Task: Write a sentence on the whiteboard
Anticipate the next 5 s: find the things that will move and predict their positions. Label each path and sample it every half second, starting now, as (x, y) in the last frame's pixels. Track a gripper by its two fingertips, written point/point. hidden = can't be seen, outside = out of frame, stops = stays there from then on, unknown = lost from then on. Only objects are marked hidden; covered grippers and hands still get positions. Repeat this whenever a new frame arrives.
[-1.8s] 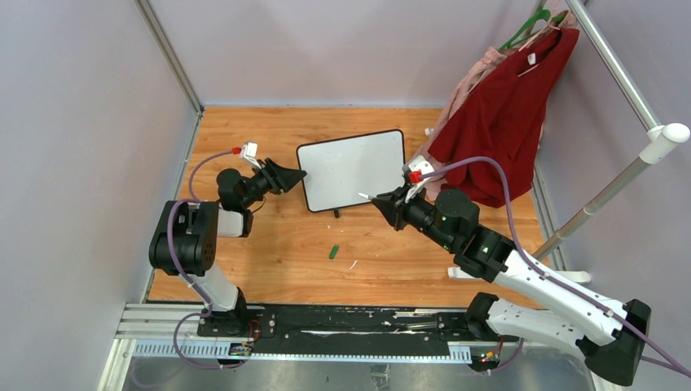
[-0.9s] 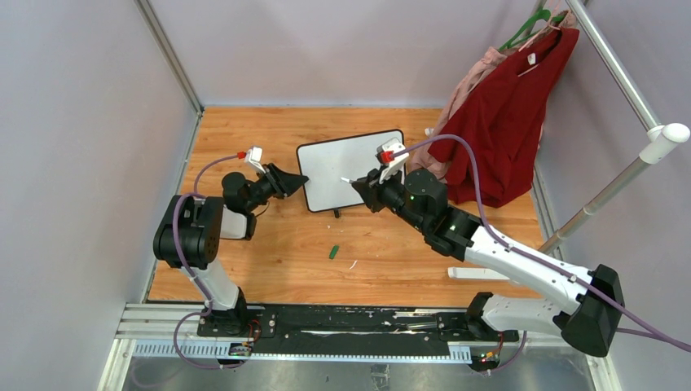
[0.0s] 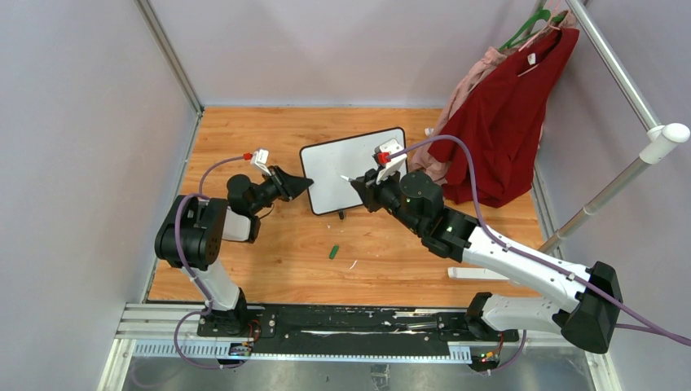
white marker pen: (353, 181) (353, 180) (346, 179) (335, 177) (334, 171) (331, 174) (328, 174) (325, 172) stops
robot's right gripper: (353, 181)/(355, 179) (355, 179)/(358, 177) (344, 179)/(347, 177) (333, 176)/(335, 174) (332, 168)/(334, 166) (329, 169)/(332, 167) (326, 174)/(329, 172) (322, 170)/(324, 168) stops

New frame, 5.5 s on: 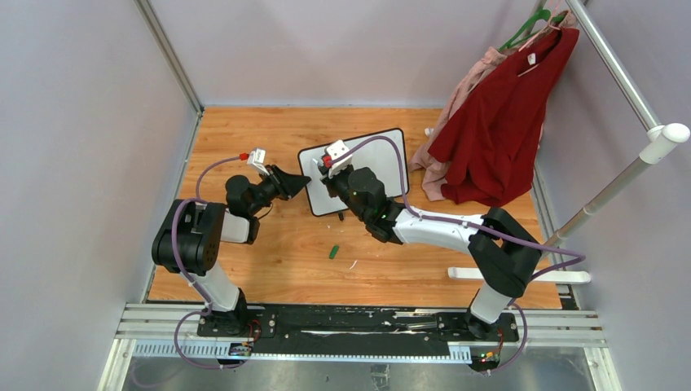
white marker pen: (323, 168) (323, 170) (324, 171) (326, 173) (330, 178) (336, 173) (334, 171) (333, 170) (333, 174) (335, 182) (338, 178)
robot's right gripper: (320, 166)/(322, 164) (321, 167)/(323, 165) (322, 168)/(324, 166) (325, 169)/(327, 167) (329, 176)/(332, 174) (334, 170)/(337, 168) (333, 166)/(335, 165) (332, 166)/(334, 165) (331, 171)/(333, 169) (333, 179)/(335, 178) (337, 177)/(339, 176)

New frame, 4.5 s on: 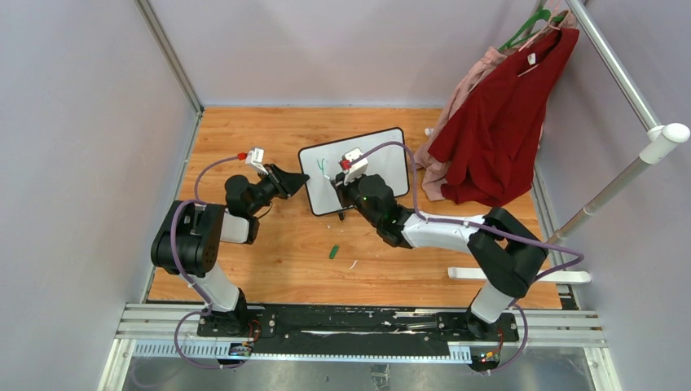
white marker pen: (335, 183) (338, 178) (337, 173) (338, 173) (339, 176) (341, 178) (343, 177) (345, 176) (348, 174) (346, 170) (342, 168)
robot's right gripper: (333, 180)/(335, 179) (337, 177)/(339, 175) (337, 171)/(340, 170) (336, 172)/(338, 170) (336, 173)/(339, 172) (339, 177)/(341, 176) (341, 176)/(344, 175) (342, 175)/(344, 174) (346, 173)/(348, 172) (344, 166)/(346, 165) (339, 167)/(342, 166)

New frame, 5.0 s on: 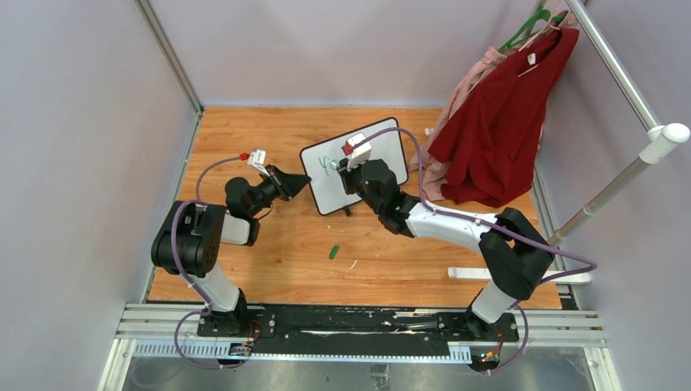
white marker pen: (341, 168) (345, 168) (363, 165) (375, 176) (388, 182) (400, 184) (411, 188) stops
robot's left gripper: (309, 177)/(310, 177) (308, 176)/(312, 177) (301, 175)/(311, 176) (260, 174)/(284, 172) (265, 194)/(298, 186) (296, 209)/(328, 208) (328, 215)/(349, 212) (340, 217)/(357, 215) (339, 215)/(352, 213) (338, 215)/(344, 214) (321, 216)/(338, 214)
robot's right gripper: (339, 167)/(341, 166) (342, 167)/(345, 166) (363, 164)/(366, 162) (376, 175)/(378, 174) (392, 180)/(394, 178) (401, 183)/(404, 182) (413, 187)/(416, 186) (420, 190)/(423, 188) (420, 190)/(423, 189) (419, 191)/(422, 189) (415, 192)/(418, 191)

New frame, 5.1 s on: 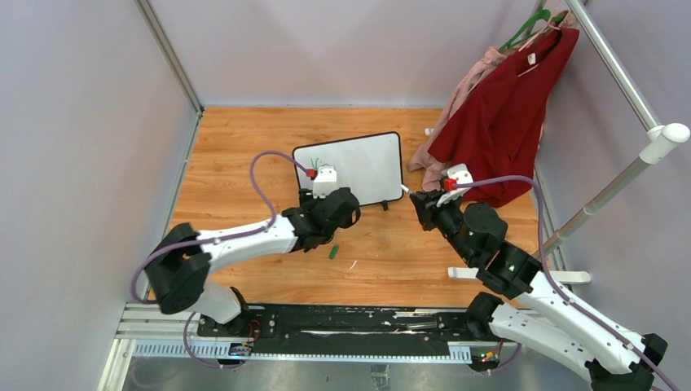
white marker pen: (411, 193) (394, 192) (374, 185) (358, 177) (350, 174) (346, 174) stops
robot's left gripper: (315, 208)/(342, 207) (267, 184)/(294, 176) (268, 171)/(288, 165) (286, 173)/(300, 171) (295, 176)/(303, 176) (298, 179)/(303, 179) stops
robot's right gripper: (413, 192)/(416, 191) (395, 191)/(397, 190) (374, 184)/(377, 182) (355, 176)/(357, 174) (347, 172)/(349, 171) (343, 173)/(345, 171) (339, 171)/(342, 170) stops

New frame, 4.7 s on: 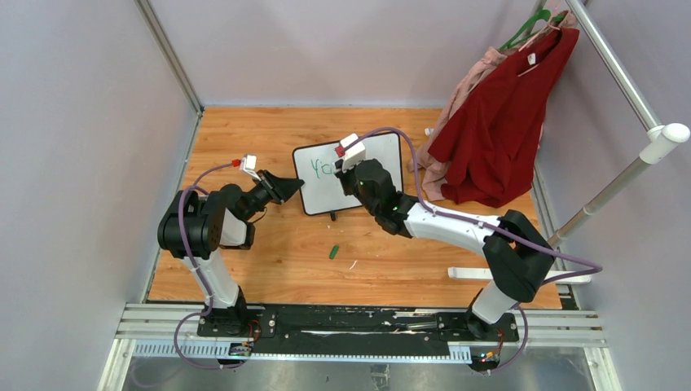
white marker pen: (342, 170) (343, 173) (344, 177) (349, 177) (350, 172) (350, 172) (351, 174) (355, 174) (360, 169) stops
robot's right gripper: (338, 168)/(340, 166) (338, 169)/(341, 167) (342, 176)/(344, 175) (348, 174)/(351, 172) (347, 168)/(349, 167) (345, 165)/(348, 164) (347, 166)/(350, 165) (351, 173)/(353, 171) (363, 159)/(366, 158) stops

